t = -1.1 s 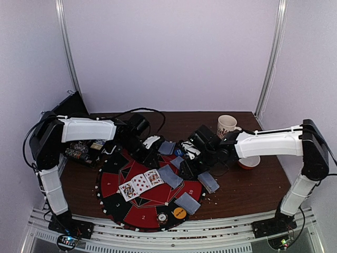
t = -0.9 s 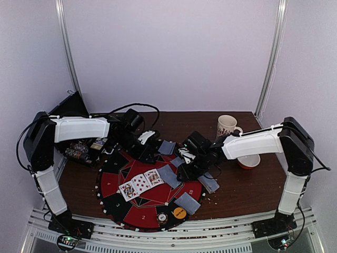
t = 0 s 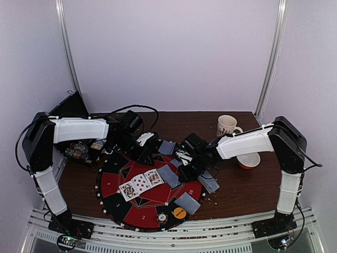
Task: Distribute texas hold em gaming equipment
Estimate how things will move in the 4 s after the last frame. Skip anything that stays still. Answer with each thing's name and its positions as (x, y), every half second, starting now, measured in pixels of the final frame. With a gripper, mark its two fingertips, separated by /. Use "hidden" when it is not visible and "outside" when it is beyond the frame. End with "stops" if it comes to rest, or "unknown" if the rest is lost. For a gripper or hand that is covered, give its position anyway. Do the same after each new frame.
blue-backed playing card: (173, 179) (176, 167) (194, 171) (209, 178) stops
left gripper: (151, 165)/(154, 163) (149, 162)/(152, 160) (148, 160)/(151, 158) (146, 159)/(150, 157) (142, 157)/(146, 155) (97, 128)/(93, 126) (73, 126)/(67, 126) (77, 130)/(70, 130) (79, 127)/(72, 128)
right gripper: (180, 181)/(183, 182) (185, 168)/(188, 171) (203, 172)/(205, 174) (216, 173)/(219, 174) (213, 160)/(218, 162) (250, 118)/(250, 130) (258, 132)/(255, 146) (253, 139)/(251, 154) (250, 138)/(248, 153)

